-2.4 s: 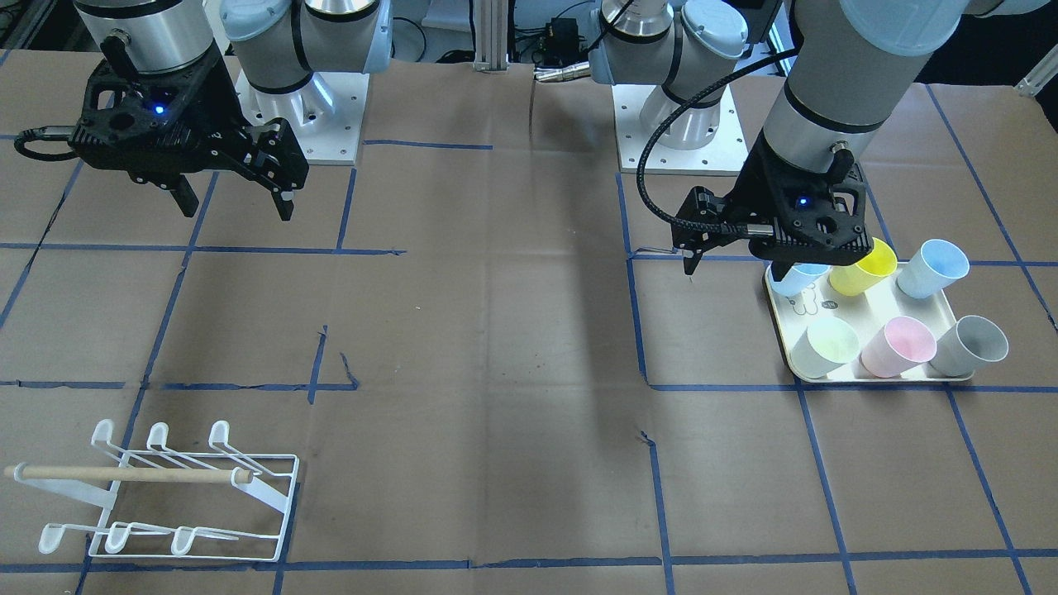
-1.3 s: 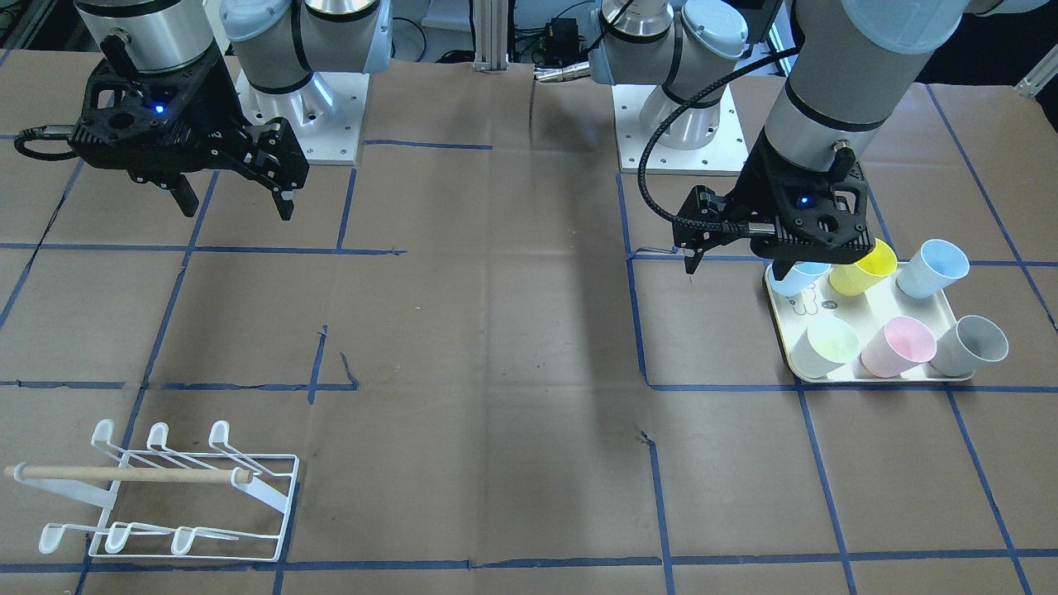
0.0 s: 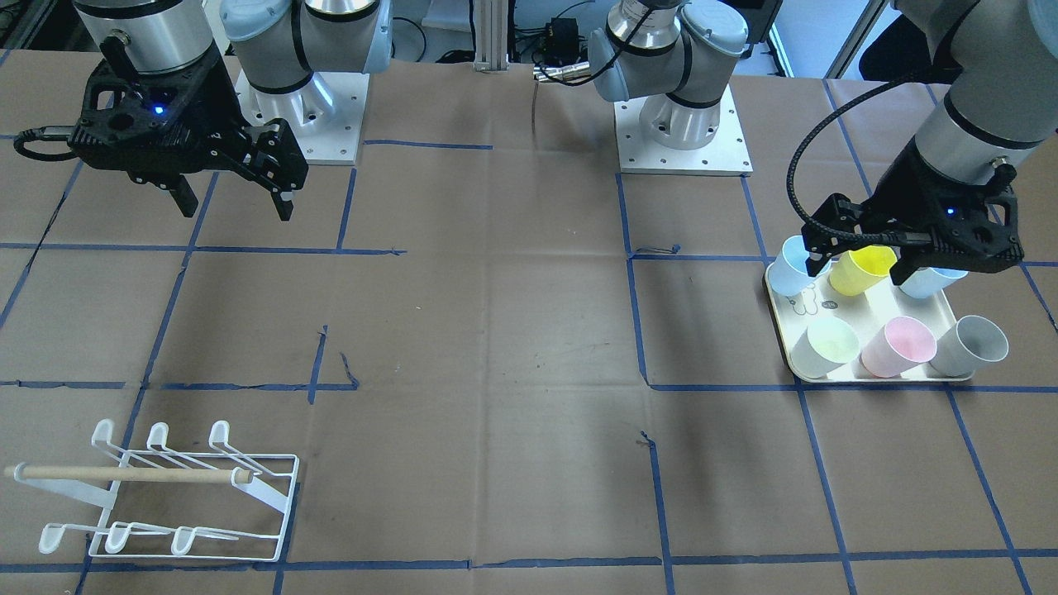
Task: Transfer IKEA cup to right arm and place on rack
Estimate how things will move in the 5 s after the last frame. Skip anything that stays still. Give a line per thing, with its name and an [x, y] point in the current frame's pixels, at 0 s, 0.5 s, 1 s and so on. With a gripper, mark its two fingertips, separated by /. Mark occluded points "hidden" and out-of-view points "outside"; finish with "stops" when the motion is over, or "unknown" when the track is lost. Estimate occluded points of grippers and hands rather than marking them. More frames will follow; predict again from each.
pale whitish-green cup: [823, 347] [823, 347] [823, 347] [823, 347] [823, 347] [823, 347] [823, 347] [828, 347] [859, 346] [889, 346] [914, 347]
robot's left gripper: [889, 279]/[812, 272] [932, 291]/[856, 287] [921, 292]/[849, 290] [882, 296]/[817, 296] [850, 311]/[789, 311] [836, 324]/[778, 323] [837, 345]/[779, 342] [843, 352]/[787, 352] [829, 345]/[806, 346] [846, 347]/[844, 347] [901, 328]/[899, 328]
robot's right gripper: [286, 215]/[199, 212] [287, 215]/[200, 212] [286, 216]/[200, 212] [287, 215]/[201, 212] [287, 215]/[201, 212] [288, 218]/[202, 215] [284, 229]/[197, 226] [283, 237]/[194, 234] [283, 240]/[194, 238] [300, 260]/[214, 259] [333, 292]/[260, 294]

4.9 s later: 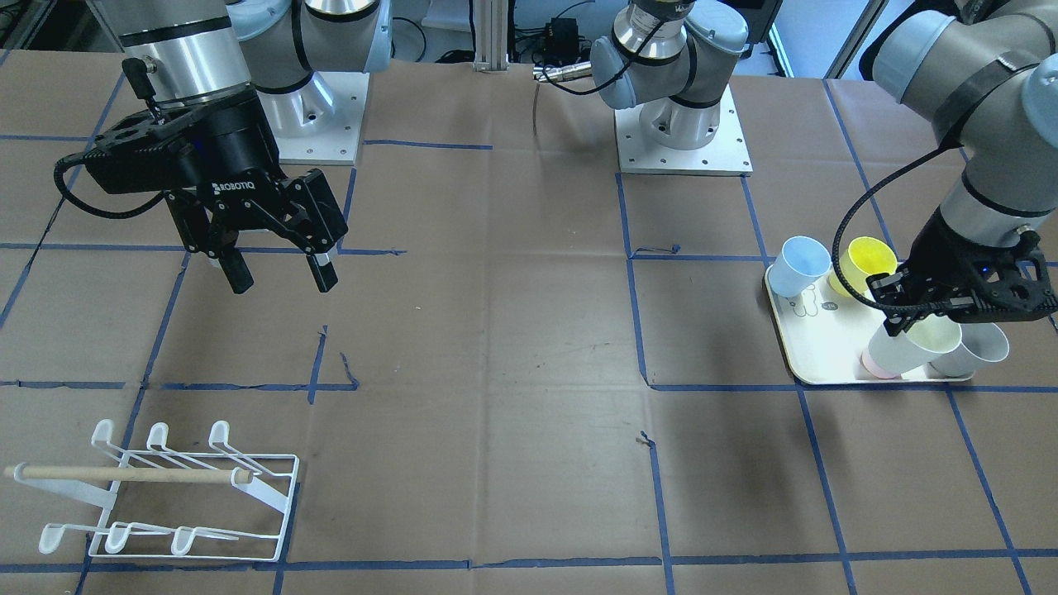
pale whitish-green cup: [913, 345] [908, 356] [821, 375] [733, 394] [665, 400] [619, 389] [574, 378] [545, 370] [533, 365] stops
robot's left gripper: [891, 331]/[889, 331] [896, 341]/[895, 340] [855, 387]/[853, 386] [755, 381]/[753, 379] [635, 355]/[633, 353] [570, 338]/[569, 337] [560, 335]/[559, 333] [544, 329]/[543, 328] [534, 325]/[533, 323] stops
robot's right gripper: [326, 288]/[251, 289] [356, 297]/[304, 297] [387, 300]/[357, 302] [424, 296]/[410, 308] [427, 282]/[418, 301] [428, 282]/[419, 303] [447, 307]/[449, 315] [483, 325]/[482, 332] [497, 333]/[495, 340] [501, 351]/[498, 355] [505, 367]/[501, 368]

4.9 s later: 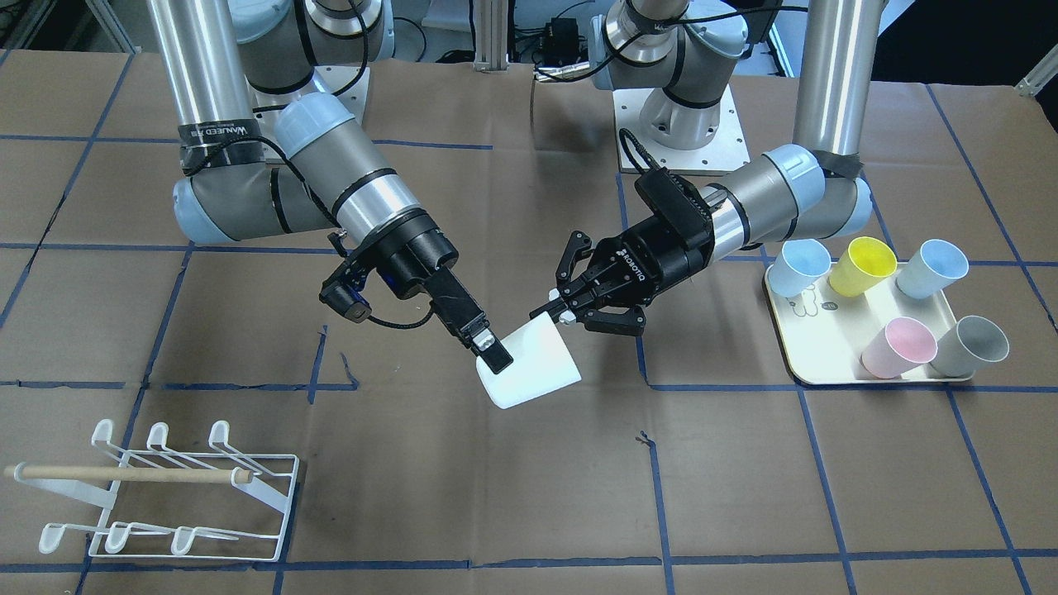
robot's left gripper: [533, 324]/[532, 323] [533, 325]/[532, 324] [533, 326]/[532, 325] [533, 327]/[532, 325] [533, 327]/[532, 325] [533, 327]/[532, 325] [533, 327]/[532, 325] [533, 326]/[532, 325] [540, 335]/[530, 318] [579, 354]/[535, 293] [651, 367]/[595, 305]
robot's right gripper: [504, 365]/[500, 367] [512, 368]/[507, 369] [523, 368]/[517, 369] [527, 378]/[519, 377] stops

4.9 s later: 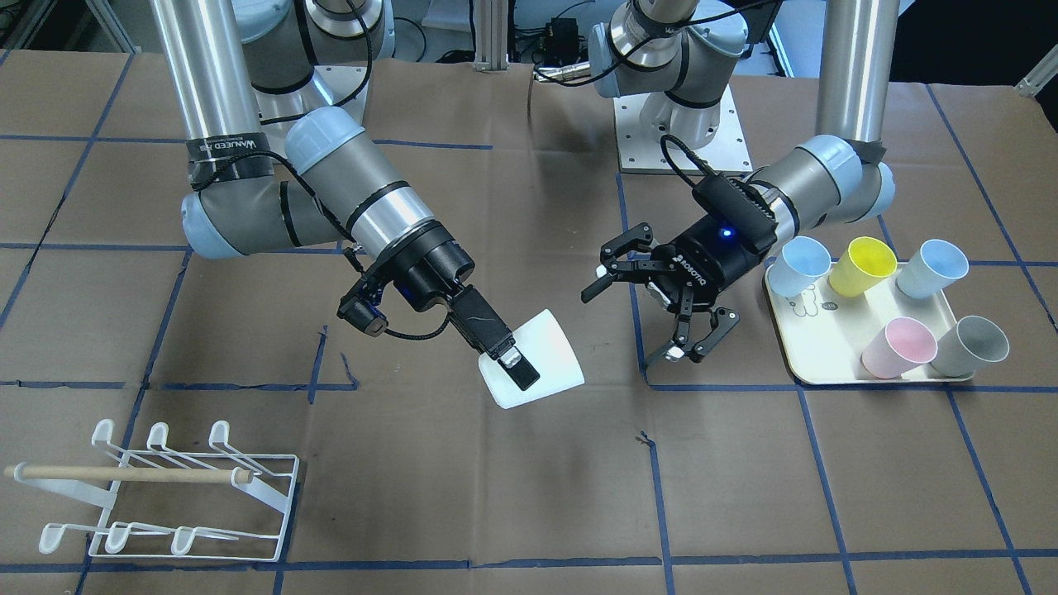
pale whitish-green cup: [532, 360] [470, 379] [408, 399] [270, 442] [144, 485] [131, 516] [121, 544] [150, 546] [167, 543] [177, 537] [186, 540]
robot's left gripper: [635, 363]/[581, 301] [714, 417]/[645, 361] [746, 472]/[668, 434] [736, 400]/[657, 386] [754, 289]/[678, 284] [761, 263]/[685, 259] [839, 248]/[765, 243] [865, 220]/[800, 214] [857, 197]/[796, 197] [844, 203]/[787, 202] [828, 229]/[775, 227]
robot's right gripper: [530, 382]/[524, 381] [506, 392]/[500, 394] [419, 411]/[397, 426] [273, 464]/[214, 479] [161, 497]/[88, 505] [137, 537]/[65, 543] [145, 559]/[73, 565] [172, 563]/[102, 571] [198, 554]/[131, 562] [200, 550]/[135, 558] [207, 546]/[137, 554]

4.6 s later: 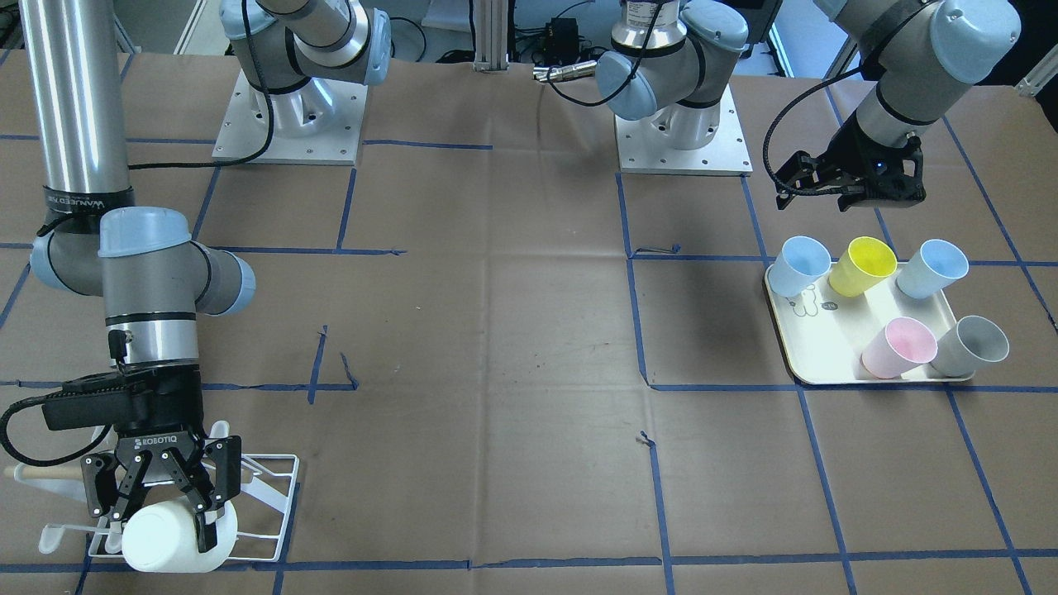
pale whitish-green cup: [179, 535] [188, 541] [197, 547] stops
light blue cup: [798, 266] [798, 266] [798, 266] [802, 268] [808, 271] [813, 274] [841, 282] [871, 291] [859, 330] [801, 369] [715, 373]
robot's left gripper: [838, 207]/[782, 205] [827, 235]/[774, 234] [812, 250]/[761, 248] [805, 267]/[756, 266] [796, 271]/[770, 271] [794, 269]/[793, 269] [827, 259]/[825, 259] [865, 263]/[863, 263] [835, 322]/[833, 321] [777, 346]/[775, 344] [691, 343]/[689, 340]
robot's right gripper: [202, 549]/[138, 557] [210, 544]/[134, 552] [210, 539]/[123, 549] [203, 514]/[105, 528] [221, 442]/[109, 465] [288, 370]/[218, 397] [348, 315]/[314, 354] [346, 289]/[346, 331] stops

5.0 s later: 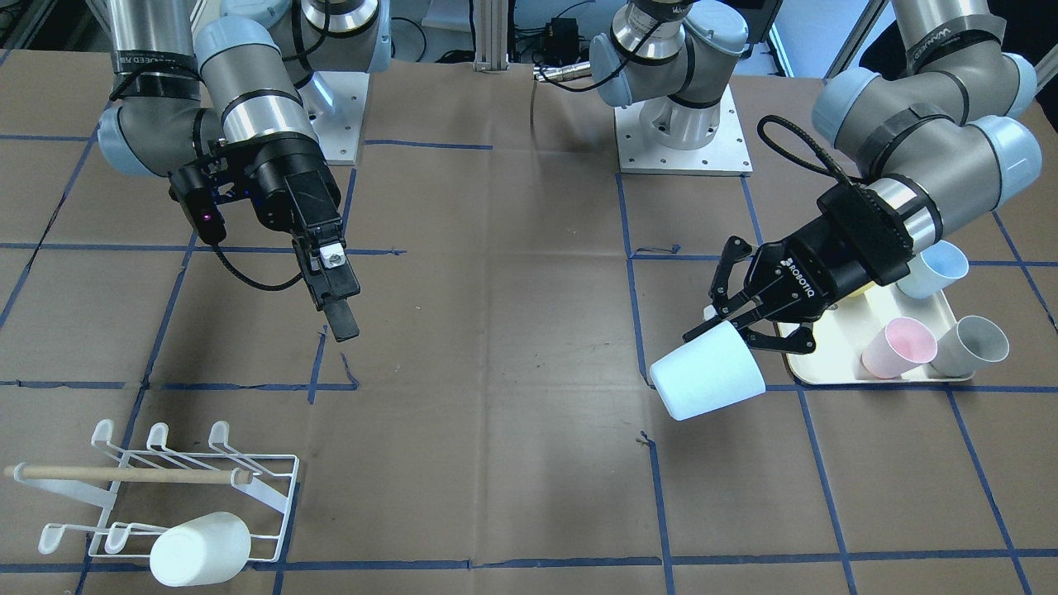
light blue cup: [707, 374] [652, 360] [596, 346] [555, 336] [545, 333] stops
robot's left gripper: [685, 343]/[683, 341] [610, 337]/[608, 335] [560, 316]/[559, 313] [539, 309]/[538, 307] [528, 304]/[527, 302] stops
robot's right gripper: [346, 297]/[349, 336] [351, 298]/[354, 335] [377, 297]/[389, 323] [424, 301]/[437, 316] [453, 307]/[466, 315] [464, 320]/[476, 325] [486, 328]/[495, 333] [498, 339]/[506, 344] [515, 349]/[520, 351] [524, 349]/[527, 352] [531, 346]/[533, 349]

